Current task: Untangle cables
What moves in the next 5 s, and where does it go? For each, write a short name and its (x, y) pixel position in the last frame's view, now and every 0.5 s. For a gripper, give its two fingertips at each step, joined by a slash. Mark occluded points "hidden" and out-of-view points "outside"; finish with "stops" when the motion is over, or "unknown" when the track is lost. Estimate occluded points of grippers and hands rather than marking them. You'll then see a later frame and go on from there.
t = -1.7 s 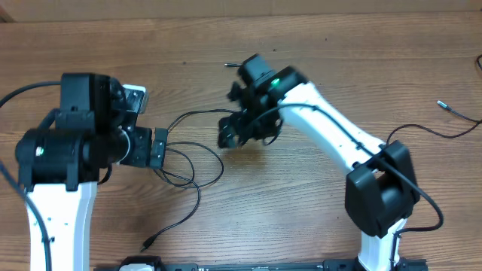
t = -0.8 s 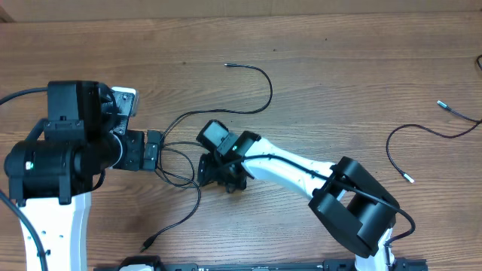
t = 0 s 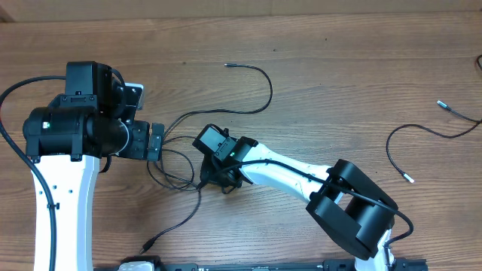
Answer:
long black cable: (200, 148) (200, 148) (200, 149) (199, 150) (202, 148) (211, 144) stops
short black cable: (179, 157) (179, 157) (177, 157) (175, 158) (178, 156) (186, 151) stops
robot's right gripper: (212, 177)/(214, 178) (209, 172)/(222, 176) (197, 175)/(212, 179) (197, 185)/(202, 186) (209, 176)/(209, 176) (235, 143)/(235, 143) (273, 98)/(290, 105) (247, 127)/(281, 139) (224, 146)/(256, 159) (210, 153)/(241, 168) (212, 155)/(238, 171)

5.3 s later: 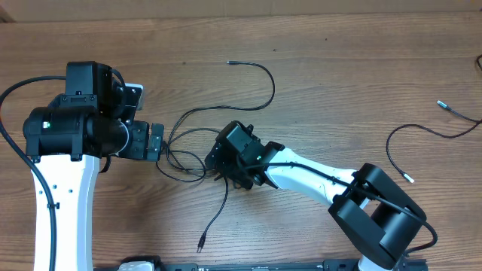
long black cable: (213, 143) (213, 143) (214, 143) (227, 133) (263, 107) (286, 105) (288, 125) stops
short black cable: (188, 151) (188, 151) (189, 150) (212, 140) (273, 114) (322, 99) (358, 93) (387, 91) (393, 115) (399, 139) (437, 138)
robot's right gripper: (210, 160)/(234, 175) (215, 157)/(231, 168) (221, 164)/(221, 164) (230, 140)/(230, 140) (288, 74)/(288, 74) (336, 46)/(336, 46) (397, 19)/(397, 19) (480, 15)/(480, 15) outside outside outside

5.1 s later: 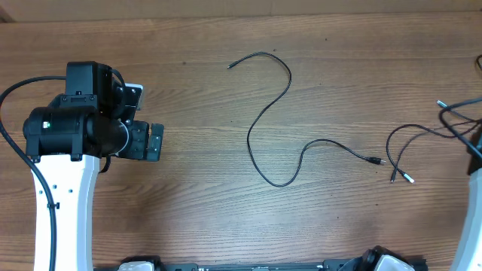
long black cable: (290, 126) (290, 126) (290, 126) (290, 126) (290, 126) (290, 126) (290, 126) (290, 126) (283, 126) (266, 90) (297, 41)
robot's right gripper: outside outside outside (480, 92)/outside (437, 80)/(442, 105) (338, 105)/(356, 125) (304, 129)/(330, 149) (283, 148)/(307, 165) (284, 162)/(284, 162) (261, 94)/(261, 94) outside

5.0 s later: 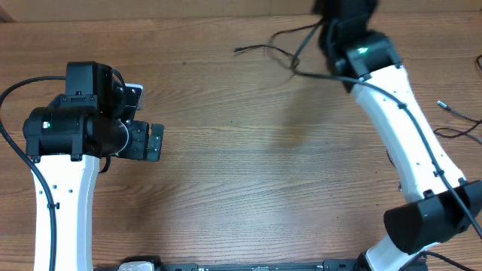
long black cable: (297, 41) (414, 49) (436, 70) (452, 91) (447, 108) stops
robot's right gripper: outside outside outside outside (442, 30)/(473, 50) (346, 36)/(375, 46) (309, 41)/(339, 46) stops

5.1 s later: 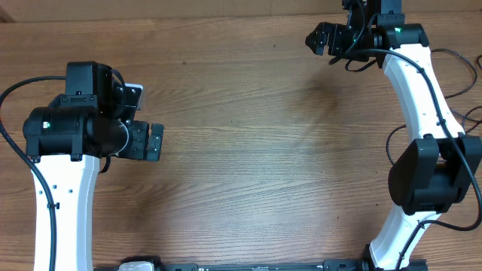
robot's left gripper: (116, 138)/(160, 143) (114, 138)/(159, 143) (121, 100)/(166, 107) (137, 95)/(182, 112) (149, 136)/(192, 156) (156, 150)/(195, 167) (155, 155)/(193, 169) stops

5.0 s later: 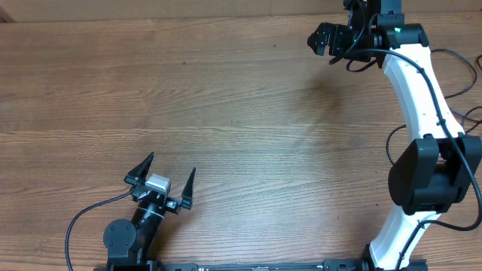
robot's right gripper: (311, 42)/(342, 47) (320, 29)/(354, 33) (325, 38)/(365, 35) (336, 104)/(376, 97) (332, 147)/(369, 141) (330, 158)/(365, 154) (332, 156)/(368, 152) (336, 155)/(373, 149) stops

